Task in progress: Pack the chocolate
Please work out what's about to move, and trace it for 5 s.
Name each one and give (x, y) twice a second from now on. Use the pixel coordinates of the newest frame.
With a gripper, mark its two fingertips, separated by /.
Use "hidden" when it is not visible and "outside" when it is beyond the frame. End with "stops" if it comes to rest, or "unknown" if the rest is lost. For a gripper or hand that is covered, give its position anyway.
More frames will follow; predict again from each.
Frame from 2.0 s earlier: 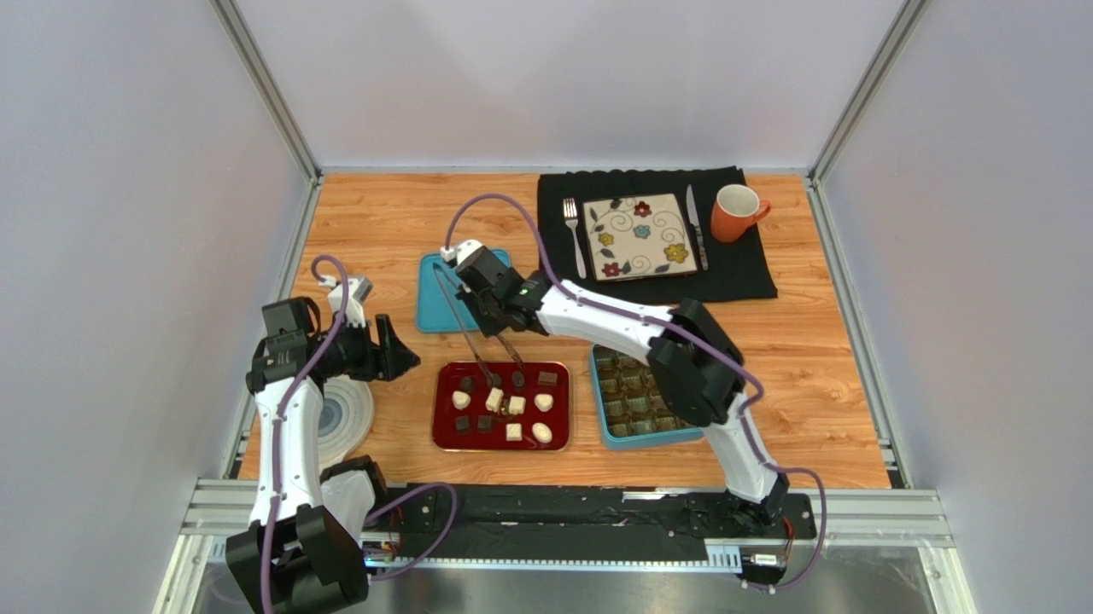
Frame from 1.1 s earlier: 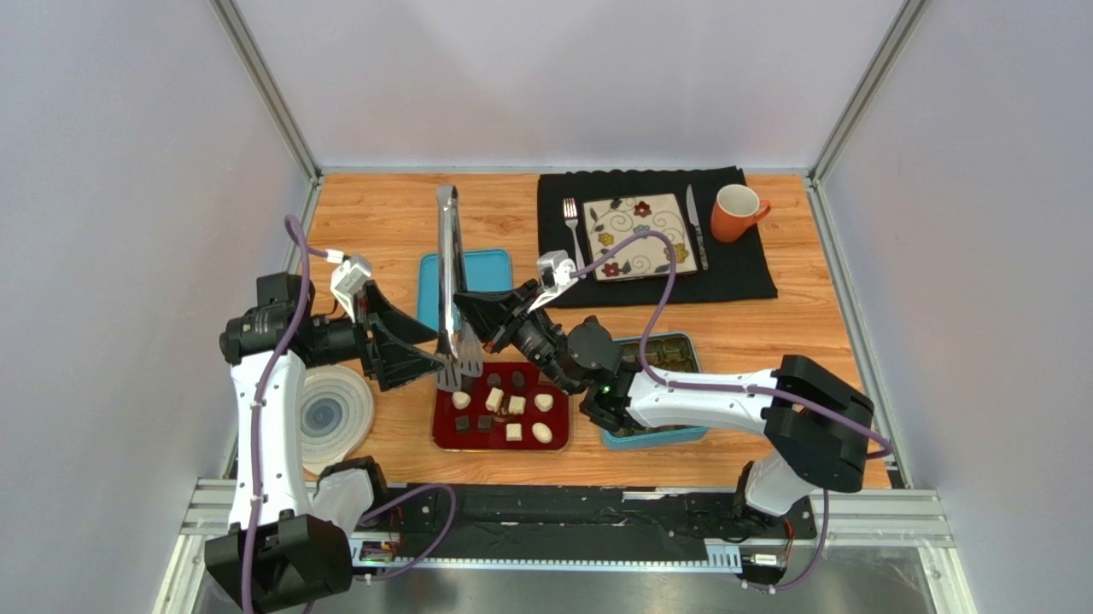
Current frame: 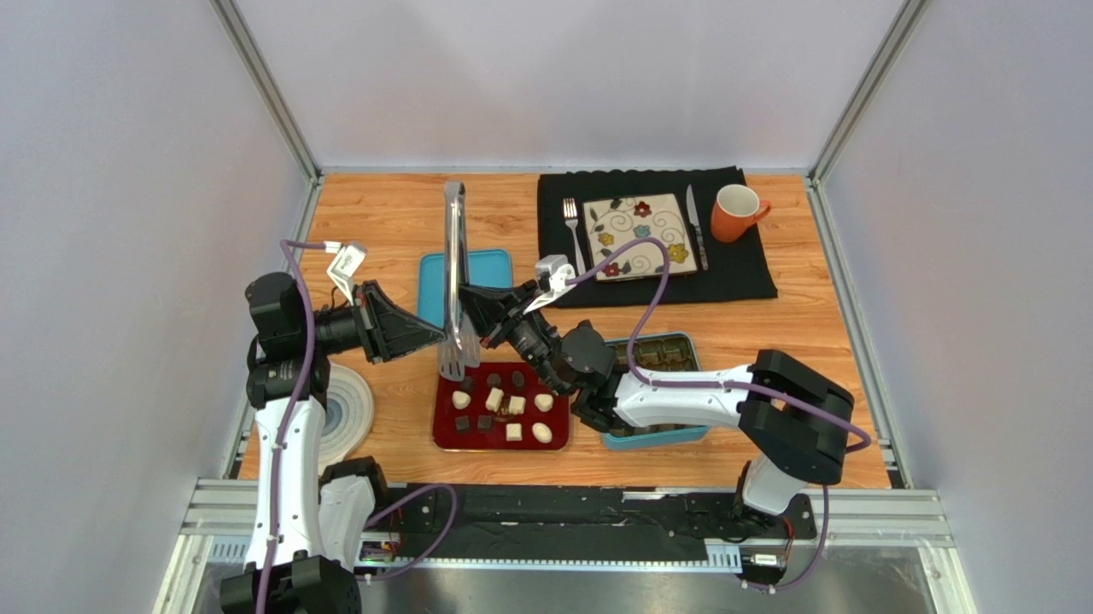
metal tongs: (456, 287) (456, 281) (458, 270) (472, 262) (493, 288) stops
robot's left gripper: (443, 331)/(444, 333) (445, 332)/(446, 336) (448, 333)/(448, 333) (458, 318)/(458, 318) (471, 348)/(471, 348) stops
robot's right gripper: (458, 287)/(458, 287) (458, 278)/(458, 278) (459, 275)/(459, 275) (500, 279)/(509, 262) (498, 329)/(499, 295) (501, 317)/(504, 277) (488, 292)/(491, 254) (488, 303)/(486, 274) stops

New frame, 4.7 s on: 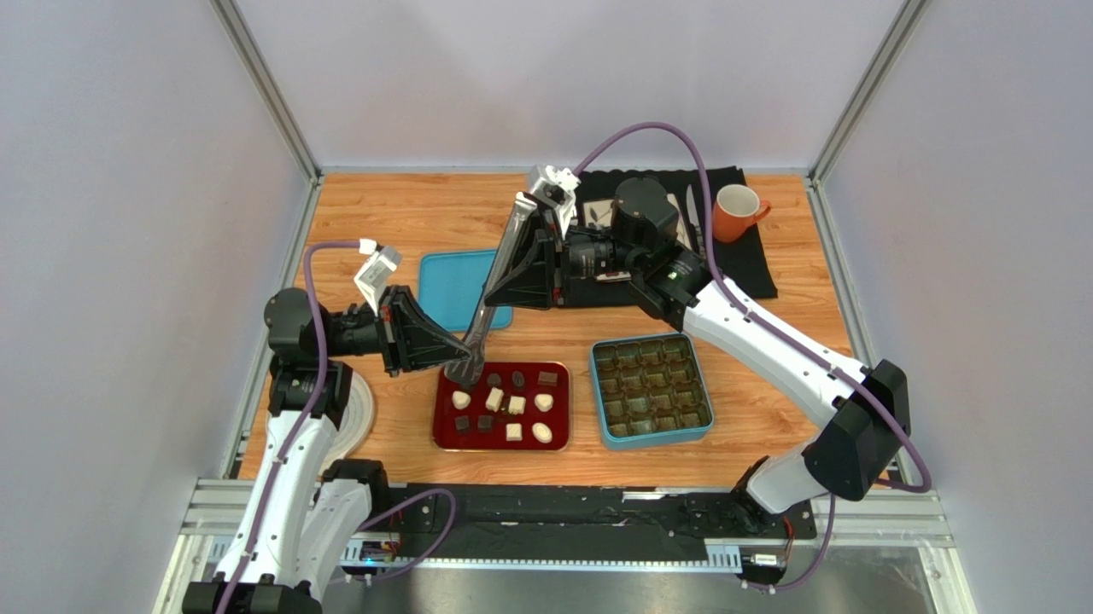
robot's left gripper: (472, 352)/(472, 352) (472, 355)/(472, 355) (471, 359)/(471, 359) (471, 359)/(471, 359) (471, 360)/(471, 360) (471, 363)/(471, 363) (471, 361)/(471, 361) (472, 358)/(472, 358) (472, 341)/(468, 362) (427, 266)/(432, 302) (437, 302)/(443, 335)
robot's right gripper: (486, 295)/(485, 285) (491, 297)/(489, 275) (494, 285)/(493, 259) (496, 291)/(494, 272) (493, 292)/(491, 280) (487, 297)/(485, 284) (494, 302)/(493, 288) (492, 298)/(491, 293) (492, 290)/(492, 285) (504, 293)/(504, 289) (495, 298)/(495, 295)

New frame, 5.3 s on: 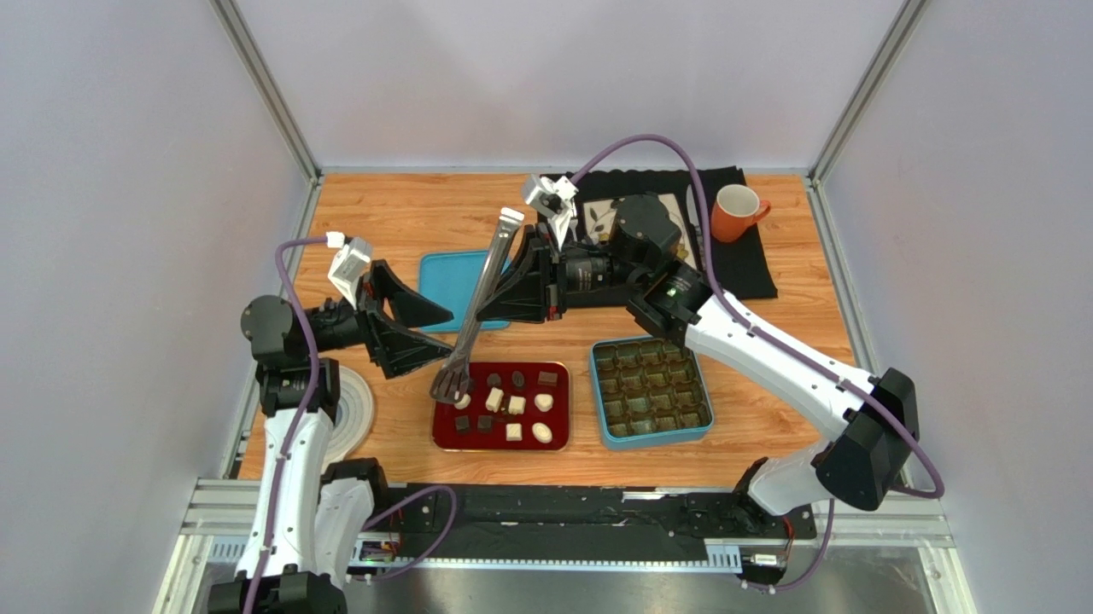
metal tongs: (478, 309) (478, 295) (482, 277) (484, 259) (488, 259) (487, 256) (491, 257) (502, 268) (506, 275) (506, 279) (508, 285)
robot's left gripper: (453, 315)/(454, 347) (438, 279)/(442, 309) (443, 299)/(447, 337) (450, 309)/(452, 338) (452, 326)/(452, 326) (455, 329)/(455, 329) (456, 329)/(456, 329) (465, 342)/(465, 342) (464, 345)/(464, 345) (463, 349)/(463, 349) (468, 355)/(468, 355)
robot's right gripper: (477, 308)/(476, 305) (477, 299)/(477, 295) (477, 280)/(478, 277) (481, 258)/(482, 255) (482, 264)/(482, 261) (478, 273)/(481, 250) (501, 268)/(504, 245) (527, 293)/(522, 265) (523, 292)/(519, 266) (520, 281)/(518, 256) (521, 281)/(515, 255)

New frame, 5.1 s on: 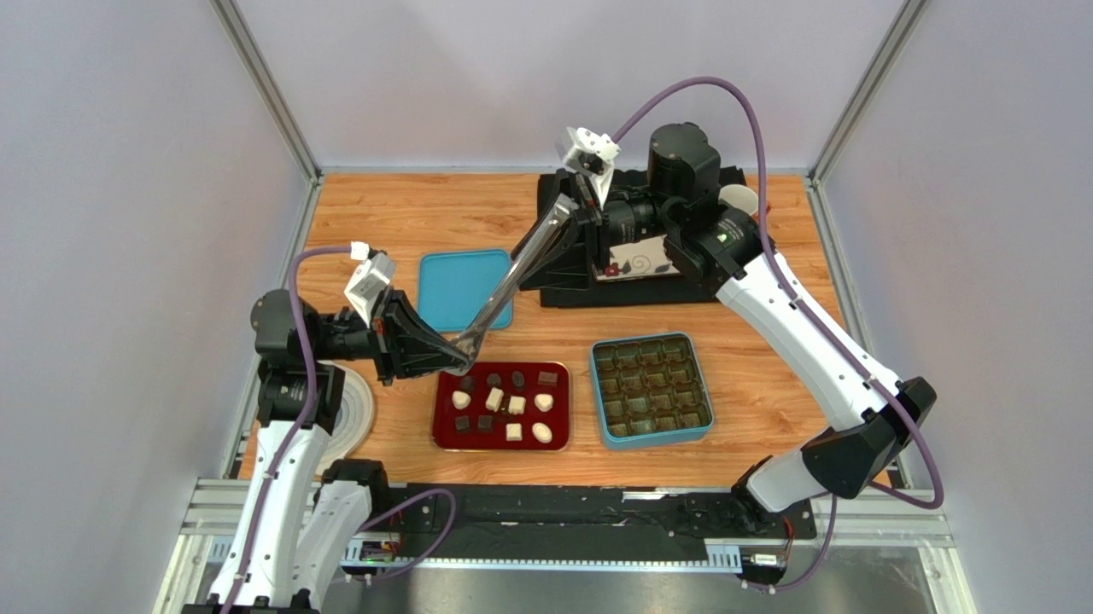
metal tongs: (509, 287) (507, 285) (506, 289) (507, 291) (506, 287) (504, 288) (496, 286) (488, 281) stops
robot's right gripper: (520, 281)/(514, 255) (516, 287)/(510, 265) (517, 298)/(509, 273) (517, 299)/(509, 273) (506, 287)/(500, 265) (502, 278)/(500, 272) (473, 297)/(472, 288) (466, 291)/(466, 285) (466, 289)/(468, 271) (470, 288)/(470, 266) (473, 277)/(473, 257)

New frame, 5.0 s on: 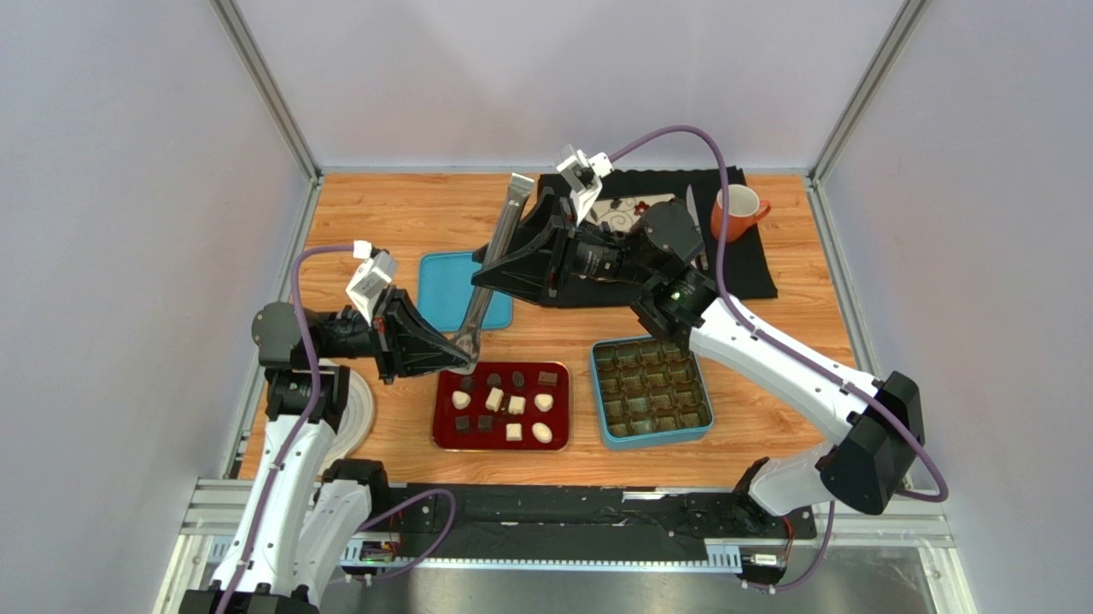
metal tongs: (488, 278) (488, 273) (488, 271) (512, 261) (526, 282) (490, 323) (465, 335) (458, 336) stops
robot's left gripper: (470, 357)/(470, 357) (471, 355)/(471, 355) (472, 352)/(472, 352) (464, 316)/(461, 342) (446, 271)/(470, 276) (369, 351)/(410, 349) (368, 384)/(408, 382) (372, 381)/(410, 381) (376, 375)/(413, 376) stops
robot's right gripper: (472, 274)/(473, 255) (456, 268)/(457, 256) (457, 264)/(457, 259) (478, 257)/(480, 252) (516, 270)/(519, 265) (465, 322)/(468, 317) (436, 324)/(440, 320) (437, 319)/(441, 316) (436, 322)/(448, 313) (436, 328)/(449, 318) (438, 331)/(451, 321)

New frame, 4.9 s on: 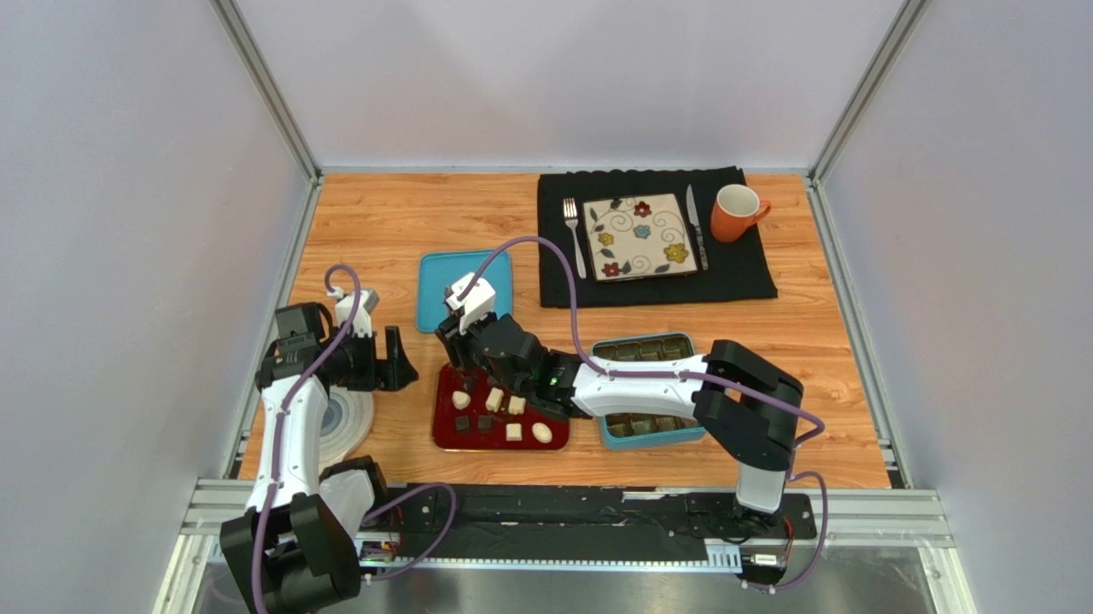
metal tongs: (458, 341) (462, 346) (471, 339) (547, 310) (607, 309) (612, 315) (610, 318) (611, 321) (614, 322) (589, 324) (545, 327)
dark chocolate piece: (468, 382) (468, 382) (478, 379) (543, 341) (599, 337) (605, 346) (603, 350) (603, 354) (603, 356) hidden hidden
robot's right gripper: (438, 330)/(450, 321) (442, 337)/(455, 328) (454, 334)/(458, 331) (535, 279)/(540, 277) (603, 284)/(607, 282) (603, 291)/(612, 288) (599, 293)/(610, 289) (603, 301)/(613, 298) (602, 301)/(616, 297) (594, 301)/(605, 296) (518, 319)/(529, 312)

